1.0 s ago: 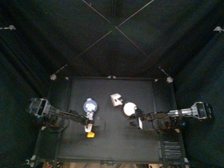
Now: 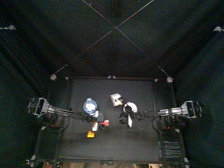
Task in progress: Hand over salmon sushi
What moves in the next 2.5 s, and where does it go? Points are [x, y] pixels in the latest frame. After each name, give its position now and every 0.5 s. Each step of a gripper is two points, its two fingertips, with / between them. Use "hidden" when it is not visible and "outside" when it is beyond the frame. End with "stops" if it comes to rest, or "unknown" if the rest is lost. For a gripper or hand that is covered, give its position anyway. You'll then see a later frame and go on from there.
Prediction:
right gripper: [117, 122]/[117, 117] [114, 123]/[114, 117] [111, 123]/[111, 117] [109, 123]/[109, 118] stops

